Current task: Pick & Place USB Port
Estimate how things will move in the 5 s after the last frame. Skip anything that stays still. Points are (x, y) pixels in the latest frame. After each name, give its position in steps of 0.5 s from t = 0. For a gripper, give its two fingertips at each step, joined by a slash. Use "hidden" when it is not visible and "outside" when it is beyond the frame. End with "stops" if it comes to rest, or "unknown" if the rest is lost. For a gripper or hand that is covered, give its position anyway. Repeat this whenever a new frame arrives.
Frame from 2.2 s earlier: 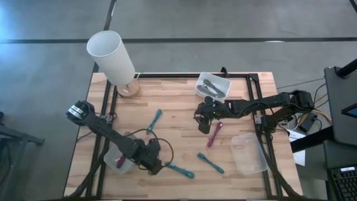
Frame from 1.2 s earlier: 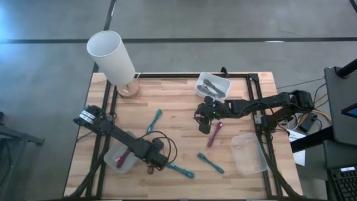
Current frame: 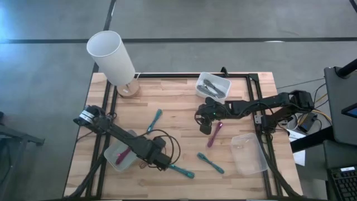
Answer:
purple plastic utensil: (150, 158) (144, 155) hidden hidden (127, 151) stops
robot's left gripper: (154, 154)/(154, 154) (145, 149)/(145, 149) (140, 148)/(140, 149) (131, 150)/(131, 150) (128, 146)/(128, 147) (127, 143)/(127, 143) (128, 145)/(128, 146) (127, 144)/(130, 147) (132, 141)/(135, 144) (146, 129)/(148, 132) (146, 120)/(148, 123)
robot's right gripper: (195, 119)/(196, 115) (195, 118)/(196, 115) (195, 118)/(196, 115) (195, 118)/(195, 115) (194, 118)/(195, 115) (194, 118)/(195, 115) (194, 118)/(194, 114) (194, 118)/(194, 114) (194, 118)/(195, 115) (200, 122)/(202, 119) (211, 124)/(214, 123)

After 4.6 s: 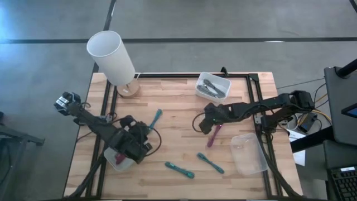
teal plastic utensil: (155, 121) (155, 121) (155, 121) (155, 122) (155, 122) (155, 121) (159, 119) (166, 116) (174, 114) (178, 115) (178, 117)
robot's left gripper: (146, 128)/(148, 131) (145, 118)/(148, 121) (152, 115)/(154, 118) (152, 116)/(154, 119) (157, 116)/(159, 118) (156, 115)/(158, 118) (158, 115)/(158, 115) (167, 107)/(167, 108) (176, 110)/(176, 110) (180, 113)/(180, 113) (180, 116)/(180, 116)
robot's right gripper: (203, 121)/(205, 119) (211, 125)/(214, 124) (211, 125)/(214, 124) (211, 124)/(214, 123) (211, 124)/(214, 122) (208, 124)/(211, 122) (195, 120)/(196, 117) (193, 117)/(194, 113) (186, 123)/(186, 119) (177, 122)/(178, 118) (176, 122)/(176, 118)

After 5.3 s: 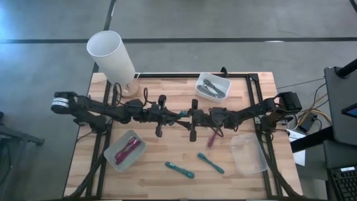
teal plastic utensil: (178, 117) (178, 118) (185, 115) (208, 128) (232, 141) (244, 147) (243, 154) (243, 158) stops
robot's right gripper: (175, 120)/(175, 116) (175, 119)/(175, 119) (182, 116)/(182, 116) (212, 125)/(212, 125) (233, 148)/(233, 148) (245, 149)/(245, 149) (243, 157)/(244, 157) (244, 159)/(244, 159) (244, 161)/(246, 160) (241, 163)/(244, 161) (231, 157)/(234, 155)

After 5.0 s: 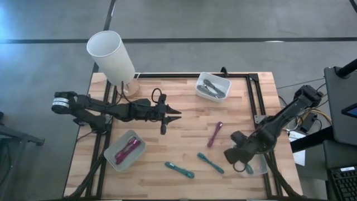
teal plastic spoon: (210, 163) (210, 163) (210, 163) (210, 163) (211, 163) (214, 161) (228, 158) (243, 157) stops
robot's right gripper: (231, 157)/(234, 155) (218, 153)/(222, 151) (206, 165)/(208, 162) (211, 165)/(213, 161) (210, 165)/(212, 161) (214, 164)/(214, 164) (228, 158)/(229, 158) (246, 158)/(247, 158) (249, 155)/(249, 155) (246, 158)/(247, 158) (245, 159)/(248, 158)

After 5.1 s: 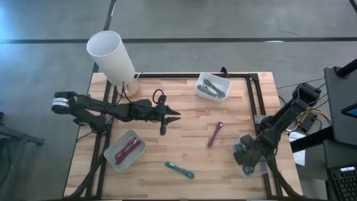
purple plastic spoon: (215, 135) (215, 135) (215, 135) (215, 135) (216, 135) (216, 135) (214, 131) (211, 120) (201, 118) (191, 122) (190, 123)
robot's left gripper: (180, 114)/(180, 117) (180, 114)/(180, 117) (180, 114)/(180, 117) (180, 114)/(180, 117) (180, 114)/(180, 117) (180, 114)/(180, 117) (180, 114)/(180, 117) (179, 115)/(179, 118) (179, 116)/(180, 119) (184, 125)/(184, 128) (190, 121)/(189, 129)
robot's right gripper: (245, 159)/(248, 158) (242, 155)/(245, 153) (222, 142)/(225, 141) (217, 136)/(220, 135) (216, 128)/(219, 128) (217, 129)/(220, 129) (213, 126)/(213, 126) (204, 112)/(204, 112) (199, 114)/(199, 114) (189, 116)/(189, 116) (190, 120)/(190, 120)

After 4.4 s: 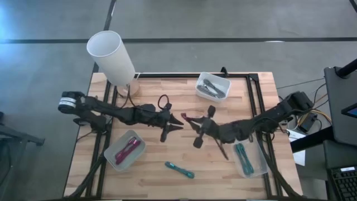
purple plastic spoon: (191, 122) (190, 123) (190, 123) (190, 123) (190, 123) (188, 123) (174, 127) (147, 136) (131, 143) (126, 146) (124, 146)
robot's left gripper: (183, 124)/(183, 127) (189, 123)/(187, 129) (194, 119)/(193, 128) (194, 121)/(194, 124) (194, 122)/(194, 124) (193, 124)/(193, 125) (176, 126)/(176, 127) (148, 135)/(148, 135) (129, 143)/(129, 144) (123, 149)/(123, 150) (121, 147)/(122, 149)

